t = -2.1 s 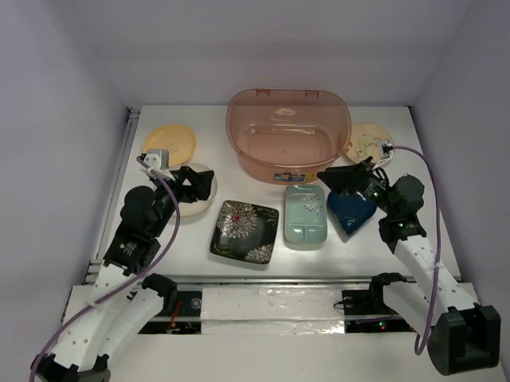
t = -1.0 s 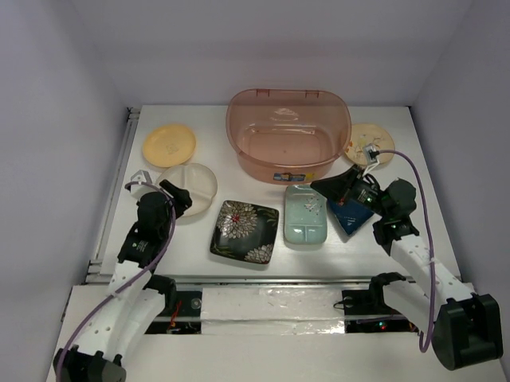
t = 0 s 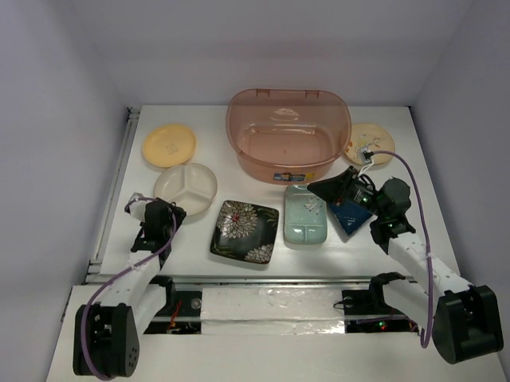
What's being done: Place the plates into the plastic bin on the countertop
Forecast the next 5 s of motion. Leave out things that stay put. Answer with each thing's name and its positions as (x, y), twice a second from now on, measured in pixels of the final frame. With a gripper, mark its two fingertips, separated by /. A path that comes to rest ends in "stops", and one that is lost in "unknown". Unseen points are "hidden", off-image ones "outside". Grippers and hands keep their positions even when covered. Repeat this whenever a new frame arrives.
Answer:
cream divided plate: (186, 189) (186, 189) (195, 194) (196, 198) (186, 194) (184, 177) (200, 151) (232, 130) (276, 122) (289, 128) (289, 138)
robot's left gripper: (172, 219)/(179, 208) (176, 216)/(180, 210) (176, 218)/(178, 214) (169, 214)/(172, 210) (157, 203)/(161, 200) (153, 185)/(156, 182) (166, 151)/(170, 148) (191, 116)/(194, 112) (244, 108)/(247, 105) (265, 118)/(268, 116) (264, 124)/(269, 121)

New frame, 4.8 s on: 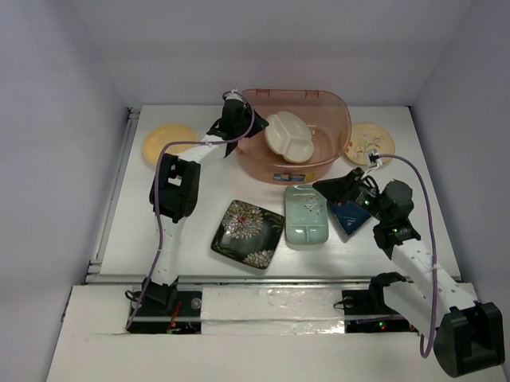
mint green rectangular plate: (307, 215) (307, 215) (307, 215) (307, 215) (307, 215) (307, 215) (307, 215) (303, 211) (312, 207) (306, 183) (288, 120)
robot's left gripper: (265, 123)/(268, 121) (261, 115)/(272, 109) (269, 84)/(271, 84) (226, 116)/(228, 116) (201, 184)/(203, 184) (201, 186)/(206, 186) (202, 186)/(207, 187) (200, 186)/(204, 186) (196, 184)/(201, 185) (182, 180)/(187, 180) (184, 181)/(191, 181)
robot's right gripper: (313, 182)/(316, 181) (315, 182)/(316, 181) (319, 180)/(319, 180) (318, 182)/(318, 182) (320, 202)/(324, 204) (328, 217)/(339, 227) (318, 228)/(326, 236) (316, 232)/(316, 232) (326, 233)/(326, 233) (326, 211)/(326, 211) (306, 136)/(306, 136)

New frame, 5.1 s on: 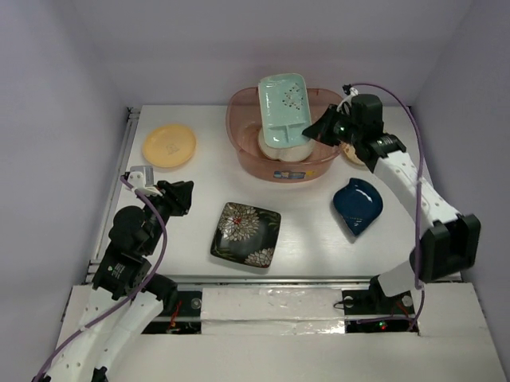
mint green rectangular plate: (285, 111) (284, 130) (283, 135) stops
robot's right gripper: (304, 131)/(304, 131) (300, 144)/(300, 144) (299, 151)/(299, 151) (294, 138)/(307, 145) (333, 112)/(333, 112) (392, 152)/(398, 166) (389, 151)/(392, 162) (378, 161)/(380, 171) (378, 160)/(378, 167) (375, 161)/(375, 161) (374, 159)/(374, 159)

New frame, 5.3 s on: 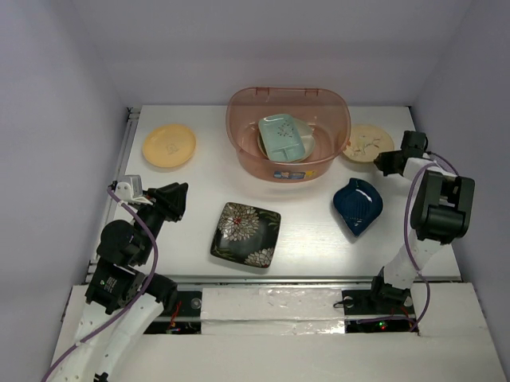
beige bird-pattern plate: (368, 143) (382, 124) (339, 104) (297, 113) (286, 131) (285, 136) stops
dark blue leaf-shaped plate: (357, 205) (357, 205) (357, 205) (357, 205) (357, 205) (357, 205) (357, 205) (357, 205) (357, 205) (357, 203) (353, 184)
robot's right gripper: (377, 161)/(377, 161) (394, 144)/(394, 144) (374, 116)/(374, 116) (315, 133)/(315, 133) (307, 142)/(308, 142) (307, 110)/(319, 122) (366, 149)/(366, 149) (372, 201)/(381, 213) (374, 212)/(380, 226) (372, 214)/(375, 219) (371, 206)/(371, 206)

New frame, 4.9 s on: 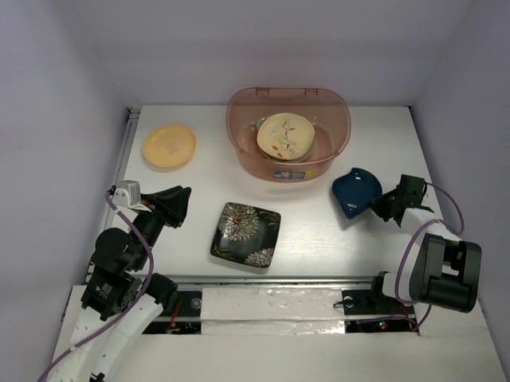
dark blue leaf-shaped plate: (356, 192) (340, 154) (323, 115) (296, 106) (283, 126) (281, 133) stops
robot's left gripper: (182, 185)/(189, 187) (183, 185)/(191, 186) (185, 181)/(192, 182) (185, 180)/(192, 179) (183, 179)/(191, 178) (185, 174)/(201, 170) (187, 155)/(191, 153) (166, 166)/(177, 154) (151, 160)/(160, 150) (152, 156)/(154, 153) (155, 155)/(157, 154)
robot's right gripper: (370, 205)/(370, 205) (396, 189)/(396, 189) (346, 120)/(346, 120) (314, 109)/(314, 109) (297, 130)/(297, 130) (292, 128)/(300, 133) (307, 104)/(321, 113) (325, 138)/(325, 138) (325, 145)/(328, 146) (319, 150)/(322, 151) (319, 150)/(322, 151)

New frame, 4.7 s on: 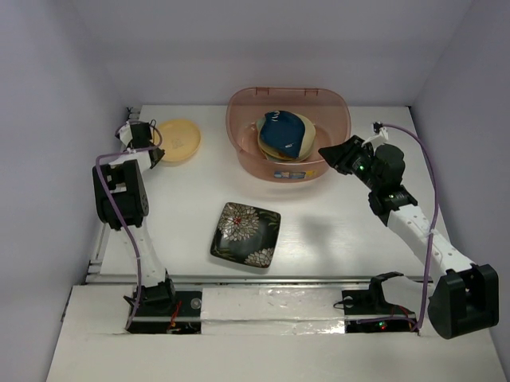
yellow round plate: (175, 140) (177, 142) (210, 70) (274, 103) (281, 125) (273, 137) stops
black floral square plate: (245, 235) (245, 235) (245, 235) (245, 235) (245, 235) (245, 235) (245, 235) (245, 235) (244, 235) (244, 235) (248, 197)
robot's left gripper: (154, 159)/(157, 155) (156, 153)/(158, 151) (181, 86)/(182, 85) (254, 111)/(256, 110) (255, 113)/(261, 111) (238, 101)/(252, 98) (211, 130)/(214, 129) (199, 158)/(206, 158) (199, 162)/(207, 163) (197, 162)/(205, 163) (188, 160)/(196, 160)
robot's right gripper: (319, 150)/(322, 151) (319, 149)/(322, 151) (319, 151)/(322, 152) (324, 149)/(324, 149) (325, 150)/(325, 150) (315, 153)/(316, 153) (286, 163)/(286, 163) (281, 224)/(293, 223) (266, 231)/(275, 234) (265, 231)/(265, 231) (271, 193)/(271, 193)

